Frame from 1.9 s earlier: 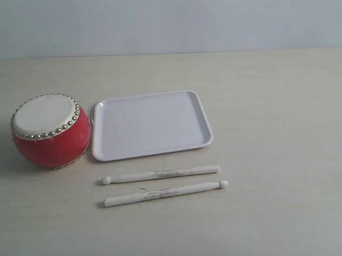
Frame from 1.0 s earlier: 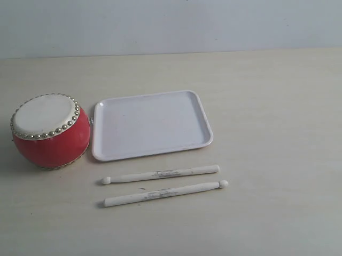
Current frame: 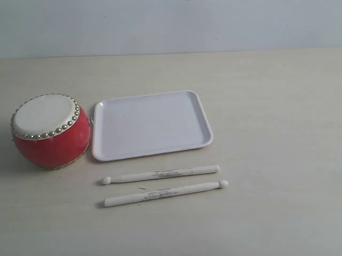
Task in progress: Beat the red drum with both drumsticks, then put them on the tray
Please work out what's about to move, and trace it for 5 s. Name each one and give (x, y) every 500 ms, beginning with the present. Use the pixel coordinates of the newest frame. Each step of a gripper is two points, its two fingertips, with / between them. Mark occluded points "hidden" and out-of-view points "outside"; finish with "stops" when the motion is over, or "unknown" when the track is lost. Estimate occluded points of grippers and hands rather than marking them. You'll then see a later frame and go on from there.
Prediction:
robot's left gripper: outside outside outside outside outside outside outside outside (164, 46)/(165, 46) (191, 128)/(191, 128) (144, 154)/(144, 155)

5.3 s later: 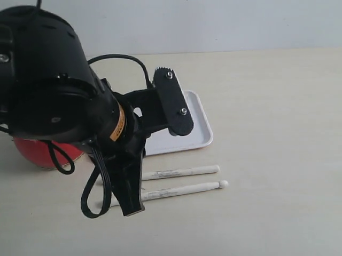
white wooden drumstick: (166, 194) (166, 194) (166, 194) (166, 194) (166, 194) (166, 194) (164, 189) stops
white wooden drumstick: (161, 174) (161, 174) (161, 174) (161, 174) (161, 174) (161, 174) (161, 173) (160, 172) (160, 171) (160, 171) (159, 165)
robot's left gripper: (138, 159)/(138, 160) (170, 175)/(170, 176) (155, 170)/(162, 189) (146, 184)/(154, 211) (157, 184)/(166, 210) (160, 187)/(168, 212) (152, 183)/(158, 204) (136, 192)/(139, 207) (149, 187)/(154, 201) (156, 190)/(161, 203) (165, 186)/(169, 197)

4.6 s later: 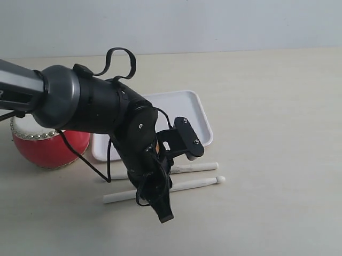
white wooden drumstick: (164, 189) (164, 189) (163, 188) (202, 134) (239, 86) (130, 69) (26, 111) hidden (1, 180) (1, 157) hidden
white wooden drumstick: (160, 171) (158, 164) (157, 157) stops
robot's left gripper: (157, 190)/(163, 204) (166, 187)/(169, 196) (167, 189)/(171, 197) (204, 133)/(211, 140) (245, 92)/(256, 102) (131, 61)/(143, 72) (5, 80)/(13, 92) outside outside (2, 100)/(12, 109) outside

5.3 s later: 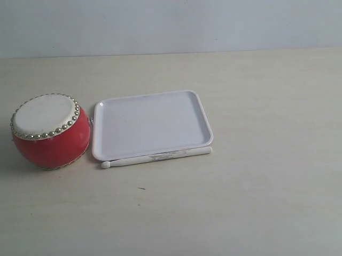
white wooden drumstick: hidden hidden hidden (16, 159) (36, 170) (35, 167) (35, 167) (36, 171) (38, 174) (38, 177) (38, 178)
robot's left gripper: outside outside outside (30, 174)/(38, 178) (40, 172)/(47, 177) (38, 165)/(45, 170) (39, 168)/(46, 173) (39, 169)/(46, 174) (40, 172)/(47, 177) (41, 178)/(48, 184) (41, 178)/(48, 184)
robot's right gripper: outside outside outside outside (291, 121)/(291, 121) (178, 158)/(179, 158) (170, 182)/(170, 182) (183, 182)/(184, 172) (181, 169)/(183, 147) (167, 160)/(168, 139) (182, 165)/(181, 144)

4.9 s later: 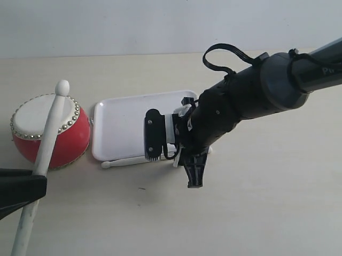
white wooden drumstick: (38, 178) (38, 178) (38, 178) (38, 178) (38, 178) (38, 178) (36, 172) (34, 166) (32, 161) hidden (7, 106)
white wooden drumstick: (157, 157) (157, 158) (159, 160) (154, 159) (154, 161) (154, 162) (143, 147) (131, 133) (125, 114) (136, 82) (107, 105)
robot's left gripper: (41, 178)/(48, 184) (41, 178)/(48, 184) (41, 178)/(48, 184) (41, 178)/(48, 184) (41, 178)/(48, 184) (41, 179)/(48, 184) (41, 179)/(48, 184) (41, 178)/(48, 184) (33, 155)/(41, 159) outside outside
robot's right gripper: (179, 166)/(178, 146) (193, 168)/(192, 152) (195, 167)/(194, 158) (186, 171)/(187, 157) (174, 179)/(178, 162) (170, 180)/(172, 164) (174, 176)/(174, 169) (158, 171)/(160, 163) (126, 131)/(131, 125) (141, 96)/(146, 90) (126, 116)/(127, 107)

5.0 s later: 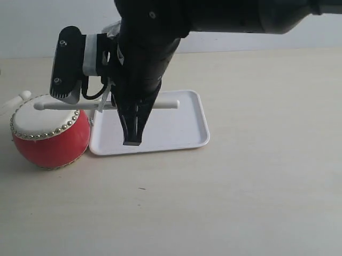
white wooden drumstick: (7, 106) (7, 98) (7, 109) (7, 121) (9, 136) (10, 141) (11, 145) (9, 120) (2, 52) (9, 109) (22, 145)
white wooden drumstick: (107, 105) (118, 90) (120, 90) (122, 91) (123, 90) (119, 77) (114, 65) (115, 76) (125, 121) (115, 89) (110, 67)
robot's left gripper: outside outside outside outside outside outside/(3, 115) outside outside outside outside outside/(0, 184)
robot's right gripper: (126, 116)/(127, 107) (134, 102)/(136, 93) (132, 111)/(133, 101) (138, 103)/(140, 94) (138, 103)/(140, 94) (138, 125)/(139, 116) (122, 85)/(125, 76) (124, 88)/(128, 79) (144, 142)/(146, 135) (130, 91)/(134, 82) (130, 91)/(134, 82)

